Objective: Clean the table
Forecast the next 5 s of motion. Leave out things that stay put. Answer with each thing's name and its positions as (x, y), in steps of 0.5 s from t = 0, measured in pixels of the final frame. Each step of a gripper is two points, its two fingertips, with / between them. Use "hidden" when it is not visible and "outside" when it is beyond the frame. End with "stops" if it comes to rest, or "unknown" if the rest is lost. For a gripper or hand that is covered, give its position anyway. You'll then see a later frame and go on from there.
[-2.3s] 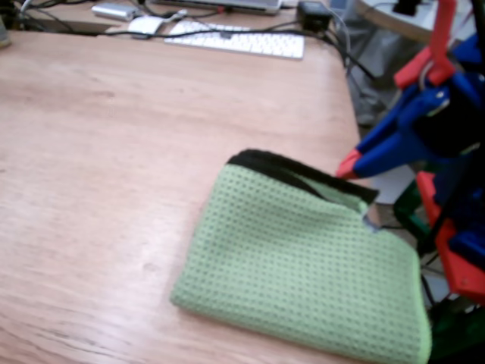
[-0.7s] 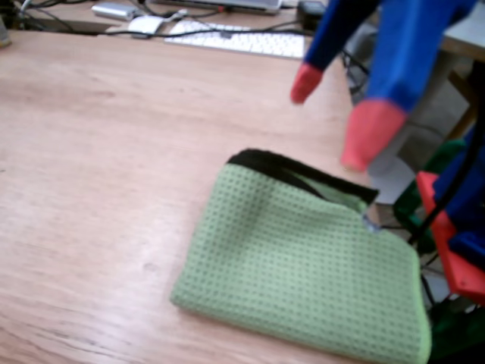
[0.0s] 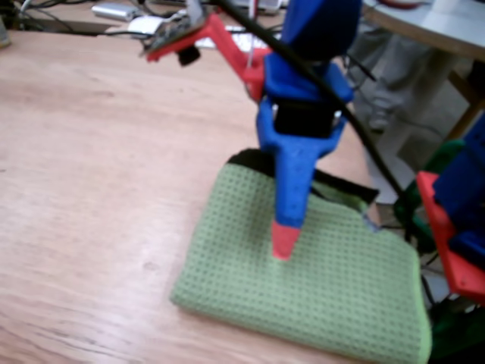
green folded cloth: (300, 260) (288, 239) (250, 163) (212, 87) (179, 50) (164, 167) (155, 237) hidden hidden hidden hidden
blue gripper with red tips: (284, 196)/(281, 258) (257, 232)/(255, 246) outside outside outside outside (141, 226)/(137, 234) outside outside outside outside

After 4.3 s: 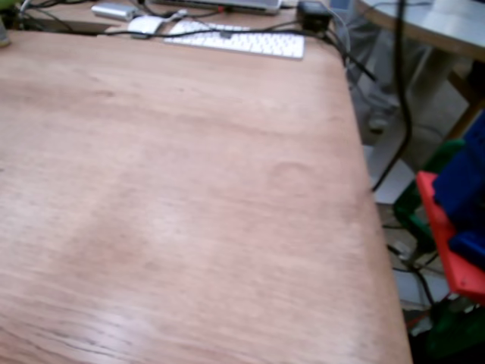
green folded cloth: hidden hidden (34, 239) (138, 145) (248, 48) (285, 27) (321, 41) (351, 188) (349, 259) (326, 279) (302, 300)
blue gripper with red tips: outside outside (9, 210)/(2, 217) (120, 131)/(118, 136) (232, 52)/(234, 55) outside outside (314, 231)/(312, 243) (300, 243)/(299, 255) (277, 263)/(276, 275) (255, 284)/(253, 295)

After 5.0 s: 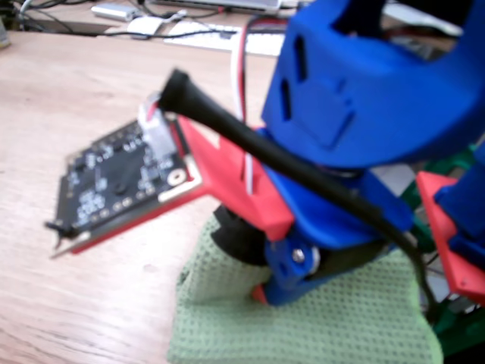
green folded cloth: (302, 300) (302, 292) (303, 286) stops
blue gripper with red tips: (255, 284)/(253, 295) (263, 261)/(260, 298) (269, 243)/(265, 301) outside outside outside (335, 184)/(338, 188) (335, 183)/(338, 187) stops

